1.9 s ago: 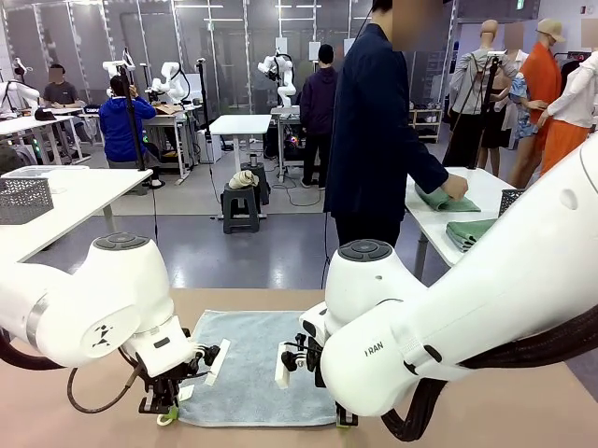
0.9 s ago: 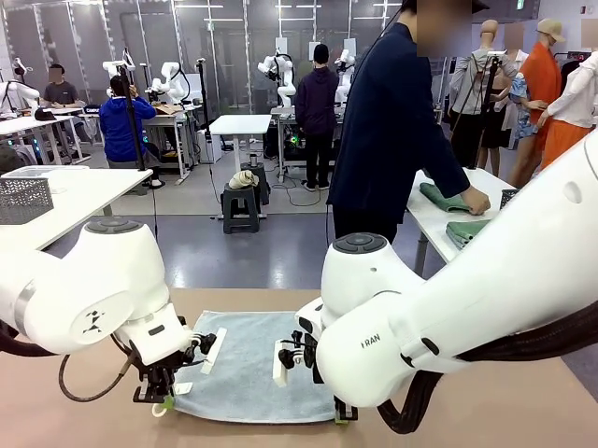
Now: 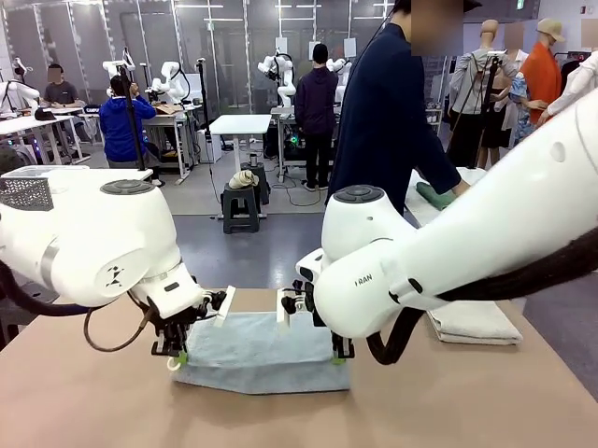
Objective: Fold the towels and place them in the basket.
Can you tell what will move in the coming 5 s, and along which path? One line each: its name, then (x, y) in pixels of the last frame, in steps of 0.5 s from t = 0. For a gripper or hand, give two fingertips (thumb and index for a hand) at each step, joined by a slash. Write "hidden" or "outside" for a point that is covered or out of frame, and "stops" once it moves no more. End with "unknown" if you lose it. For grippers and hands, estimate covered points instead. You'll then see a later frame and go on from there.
light blue towel: (263, 355) (263, 345) (263, 339) stops
green towel: (441, 196) (432, 194) hidden hidden hidden hidden hidden hidden (484, 212) (485, 224) (483, 225)
hand on the left: (472, 193)/(470, 202) outside outside outside outside outside outside outside (508, 216)/(498, 223) (511, 237)/(500, 245) (497, 240)/(490, 249)
hand on the right: outside outside outside (439, 168)/(447, 172) (434, 170)/(441, 174) (432, 168)/(439, 173) (448, 175)/(457, 180) (474, 189)/(484, 193) outside (477, 210)/(487, 213) (451, 207)/(455, 211)
robot's left gripper: (181, 363)/(183, 359) (194, 333)/(195, 329) (198, 316)/(199, 312) (202, 316)/(202, 313) (199, 319)/(201, 309) (198, 306)/(201, 288) (178, 272)/(182, 254) (114, 253)/(125, 234) (58, 271)/(77, 243) (51, 276)/(74, 248) (65, 261)/(86, 235)
robot's right gripper: (337, 362)/(337, 364) (331, 329)/(331, 331) (336, 315)/(336, 317) (334, 313)/(334, 315) (331, 307)/(332, 318) (327, 289)/(329, 308) (346, 265)/(341, 285) (375, 265)/(354, 283) (382, 288)/(356, 303) stops

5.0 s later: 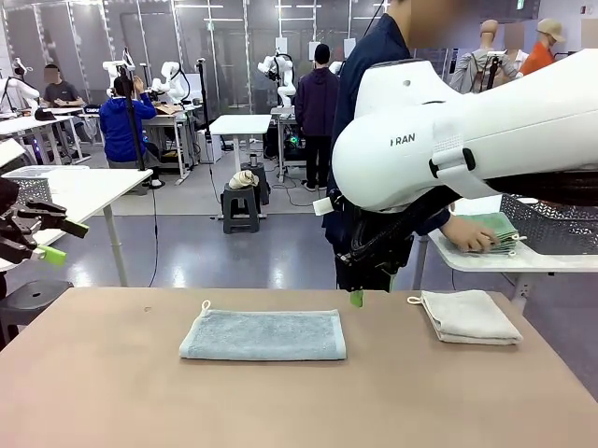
dark gray perforated basket: (555, 221) (555, 221) (555, 221) (555, 221) (555, 221) hidden (542, 213) hidden hidden hidden (484, 182)
hand on the left: (497, 240)/(490, 249) (427, 238)/(421, 248) outside outside outside outside outside outside outside (470, 172)/(473, 181) (488, 146)/(490, 158)
hand on the right: (451, 207)/(455, 211) outside outside outside outside (481, 177)/(491, 180) (477, 179)/(487, 182) (456, 175)/(466, 178) (445, 172)/(455, 172) outside (435, 172)/(448, 165)
robot's right gripper: (384, 291)/(356, 304) (383, 290)/(354, 302) (376, 291)/(330, 295) (386, 306)/(336, 305) (385, 305)/(336, 304) (371, 329)/(325, 327) (368, 337)/(326, 336) (360, 332)/(321, 329) (356, 331)/(320, 328) (350, 335)/(322, 332) (339, 334)/(329, 333)

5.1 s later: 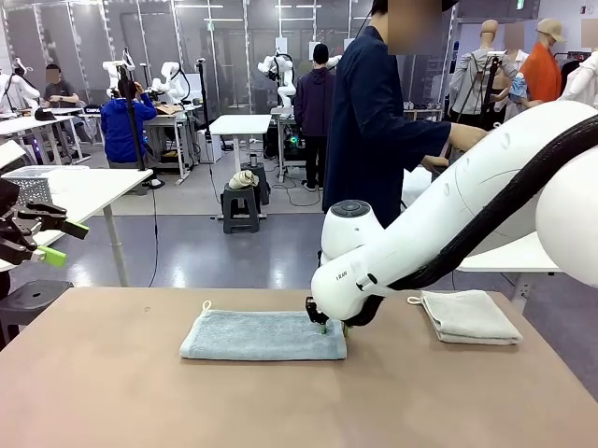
light blue towel: (263, 335) (265, 336) (278, 335) (316, 335) (318, 333) (297, 333) (287, 333) stops
dark gray perforated basket: (484, 182) hidden hidden (470, 190) (470, 190) hidden hidden hidden hidden hidden (470, 190)
hand on the left: (492, 140)/(494, 152) (487, 152)/(488, 164) outside (482, 183)/(481, 192) (449, 187)/(448, 197) (408, 252)/(392, 261) (386, 259)/(369, 267) outside outside outside (338, 268)/(322, 278)
hand on the right: (435, 172)/(448, 165) (434, 173)/(446, 168) (427, 170)/(435, 172) outside (447, 172)/(461, 169) outside outside outside outside outside outside
robot's right gripper: (338, 334)/(330, 333) (332, 332)/(330, 332) (346, 331)/(344, 330) (385, 323)/(383, 323) (377, 307)/(375, 307) (320, 295)/(318, 295) (278, 309)/(276, 309) (270, 311)/(268, 311) (270, 315)/(255, 311) (276, 308)/(247, 299) (321, 294)/(281, 287)

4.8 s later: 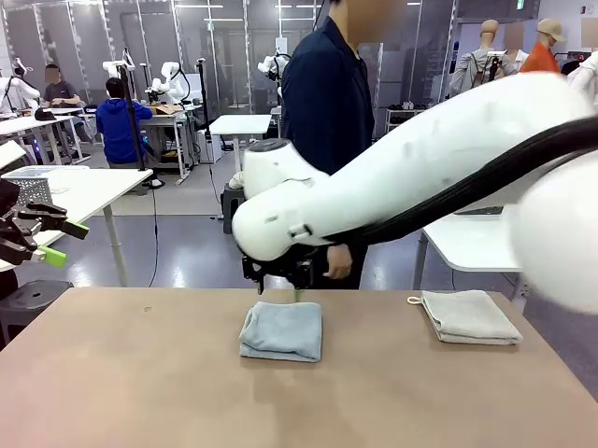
hand on the left: (348, 268)/(330, 277) (323, 268)/(310, 278) (312, 262)/(305, 272) (319, 245)/(315, 255) (305, 235)/(300, 245) (305, 237)/(301, 247) (287, 238)/(283, 249) (270, 239)/(267, 250) (270, 238)/(267, 249) (276, 238)/(273, 249) (282, 239)/(280, 250)
robot's right gripper: (296, 298)/(263, 291) (349, 302)/(308, 294) (353, 308)/(312, 299) (353, 307)/(312, 298) (353, 307)/(312, 298) (348, 313)/(308, 304) (345, 332)/(307, 322) (342, 338)/(305, 327) (333, 334)/(297, 324) (330, 336)/(298, 327) (321, 334)/(304, 330)

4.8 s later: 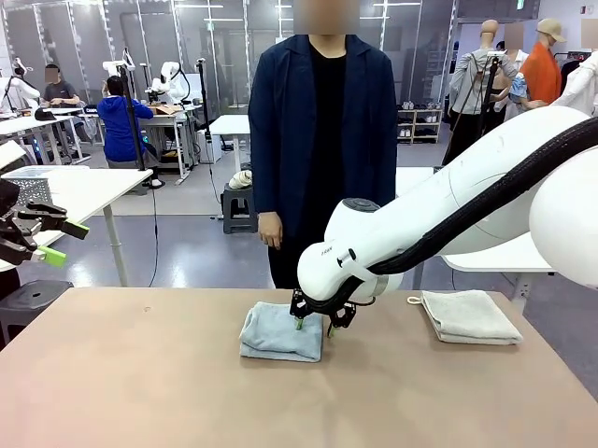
light blue towel: (282, 332) (283, 332) (283, 332) (299, 332) (328, 328) (366, 305) (386, 284) (389, 277) (389, 275) (423, 267) (419, 280)
hand on the left: (281, 239)/(278, 250) (284, 240)/(281, 251) (287, 240)/(284, 252) (286, 242)/(283, 253) (278, 243)/(275, 254) (264, 245)/(261, 256) (254, 250)/(251, 261) (258, 254)/(256, 265) (278, 255)/(276, 266) (301, 259)/(298, 270) (304, 258)/(301, 268)
hand on the right: outside outside outside outside outside (344, 242)/(347, 251) (343, 241)/(345, 251) (350, 241)/(352, 251) (369, 240)/(372, 250) (389, 255)/(390, 265) (392, 256)/(392, 266)
robot's right gripper: (325, 335)/(301, 328) (317, 332)/(309, 330) (313, 331)/(311, 331) (318, 329)/(316, 329) (356, 320)/(354, 319) (372, 277)/(370, 277) (386, 243)/(383, 243) (386, 244)/(383, 244) (394, 241)/(391, 241) (426, 234)/(424, 233) (425, 247)/(423, 246)

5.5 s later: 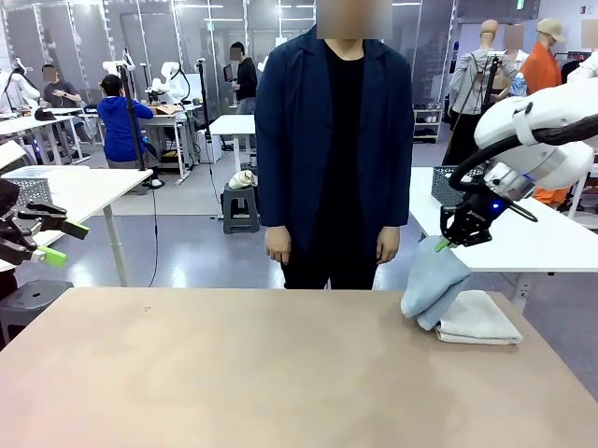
light blue towel: (434, 283) (456, 279) (462, 291) (476, 298) (478, 309) stops
hand on the left: (289, 254)/(286, 265) (288, 255)/(285, 266) (287, 254)/(284, 265) (292, 256)/(290, 267) (303, 257)/(300, 268) (317, 258)/(314, 269) (330, 259)/(327, 271) (330, 262)/(328, 273) (330, 265)/(327, 276) (318, 273)/(315, 284) (290, 281)/(285, 291)
hand on the right: (378, 254)/(378, 264) (375, 252)/(376, 261) (376, 253)/(376, 262) (381, 256)/(382, 265) (391, 258)/(391, 267) (401, 259)/(400, 270) (401, 260)/(399, 270) (400, 260)/(398, 269) (398, 260)/(397, 270) (414, 265)/(418, 274) (488, 274)/(507, 282)
robot's right gripper: (440, 252)/(438, 251) (467, 250)/(466, 249) (480, 271)/(479, 270) (505, 278)/(490, 272) (515, 270)/(485, 258) (552, 182)/(509, 174) outside/(543, 84) outside/(564, 51) stops

